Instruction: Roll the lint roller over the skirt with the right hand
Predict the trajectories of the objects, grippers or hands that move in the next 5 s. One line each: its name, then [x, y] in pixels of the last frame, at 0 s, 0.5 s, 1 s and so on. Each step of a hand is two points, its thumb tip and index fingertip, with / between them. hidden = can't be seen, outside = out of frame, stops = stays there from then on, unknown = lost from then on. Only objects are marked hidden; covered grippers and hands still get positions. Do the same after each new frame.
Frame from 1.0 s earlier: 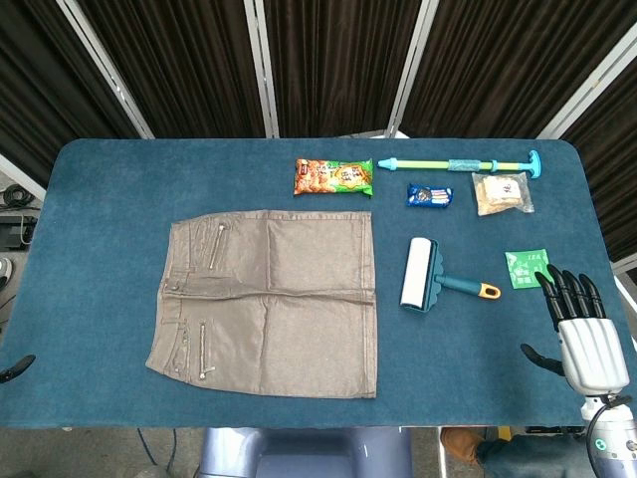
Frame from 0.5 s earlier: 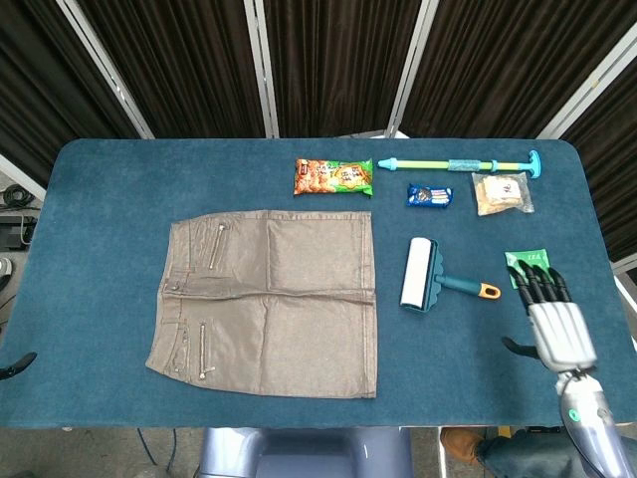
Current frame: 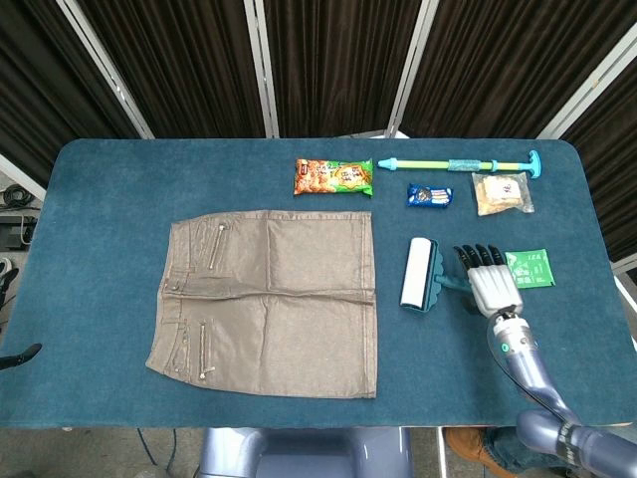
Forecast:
teal lint roller: [438, 279] [438, 279] [439, 276] [432, 264] [407, 264] [340, 303] [321, 316] [354, 301] [369, 295] [321, 328] [317, 332]
left robot hand: [42, 345]/[18, 269] [45, 344]/[22, 268] [44, 344]/[21, 268] [44, 344]/[21, 268] [46, 346]/[23, 269] [43, 345]/[14, 272] [40, 344]/[5, 275] [44, 345]/[19, 271] [48, 346]/[26, 269] [44, 345]/[22, 268] [41, 345]/[6, 270]
right robot hand: [465, 290]/[455, 247] [460, 285]/[453, 251] [458, 280]/[454, 257] [457, 275]/[452, 257] [439, 272]/[428, 252] [365, 298]/[355, 284] [338, 307]/[331, 295] [369, 295]/[363, 281] [383, 290]/[378, 275] [332, 319]/[327, 307] [326, 321]/[321, 310]

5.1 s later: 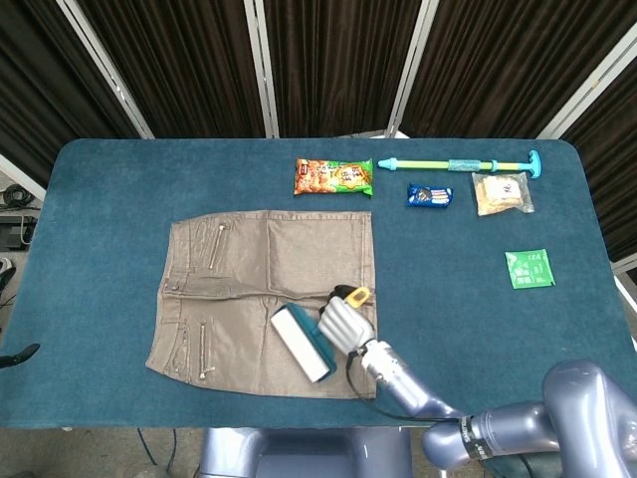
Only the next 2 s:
teal lint roller: [317, 332] [377, 298] [418, 282] [425, 280] [426, 280]
left robot hand: [40, 345]/[2, 271] [46, 346]/[22, 270] [48, 347]/[26, 270] [45, 346]/[23, 269] [42, 346]/[18, 269]
right robot hand: [326, 321]/[321, 310] [389, 289]/[385, 275] [430, 275]/[427, 252] [454, 270]/[447, 235] [479, 267]/[469, 230]

